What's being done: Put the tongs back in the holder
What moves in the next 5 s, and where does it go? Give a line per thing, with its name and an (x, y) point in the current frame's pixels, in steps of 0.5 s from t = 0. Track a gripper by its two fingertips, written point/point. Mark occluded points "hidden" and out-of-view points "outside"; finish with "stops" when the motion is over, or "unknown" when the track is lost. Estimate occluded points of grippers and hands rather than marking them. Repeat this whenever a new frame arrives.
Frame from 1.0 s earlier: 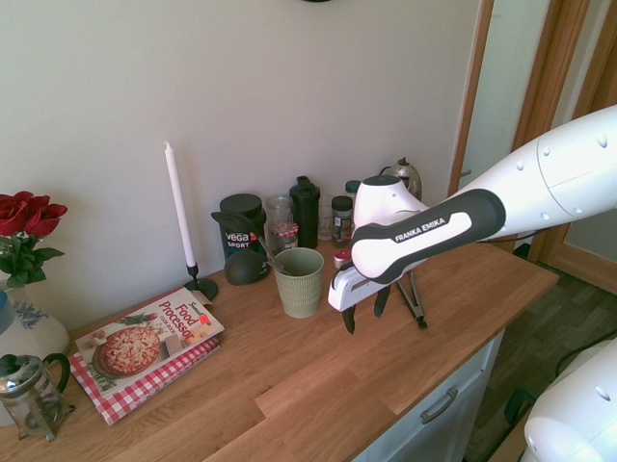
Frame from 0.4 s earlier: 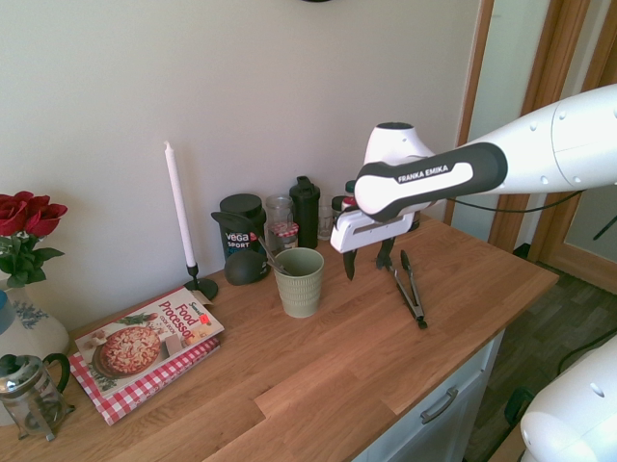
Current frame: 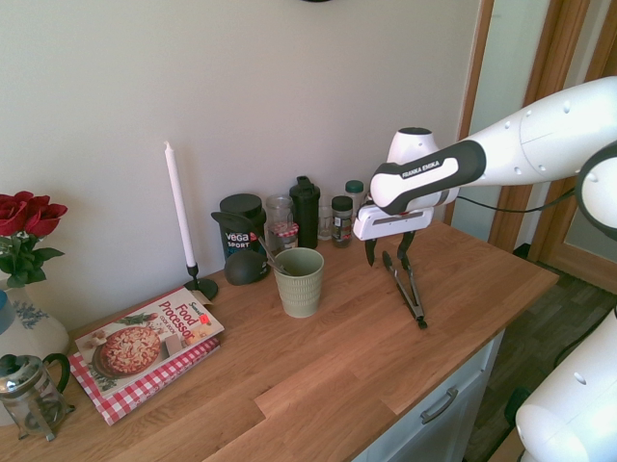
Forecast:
metal tongs with black tips: (406, 287) (406, 287) (406, 287) (404, 287) (406, 285) (399, 261) (379, 231) (347, 212) (312, 197) (305, 215) (306, 235)
robot gripper: (371, 267)/(400, 259) (377, 276)/(405, 270) (379, 279)/(401, 274) (382, 277)/(393, 274) (386, 276)/(392, 274) (385, 246)/(390, 244) (371, 212)/(376, 211) (338, 195)/(343, 193) (300, 182)/(304, 180) (293, 196)/(298, 194) (300, 213)/(308, 209)

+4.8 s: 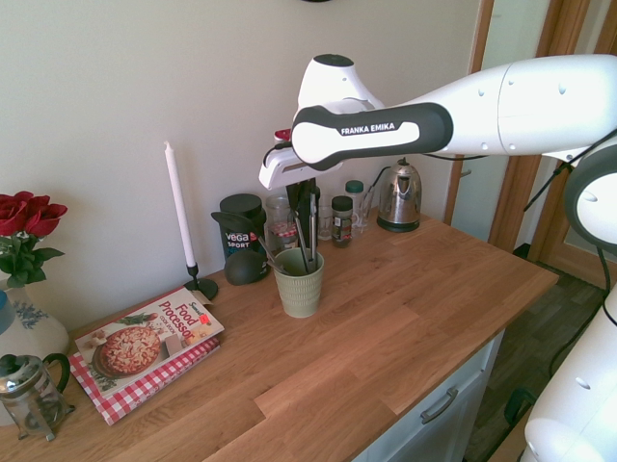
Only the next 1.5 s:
metal tongs with black tips: (308, 234) (303, 237) (298, 240) (295, 242)
robot gripper: (296, 211)/(302, 208) (306, 215)/(318, 210) (317, 220)/(334, 213) (324, 223)/(344, 215)

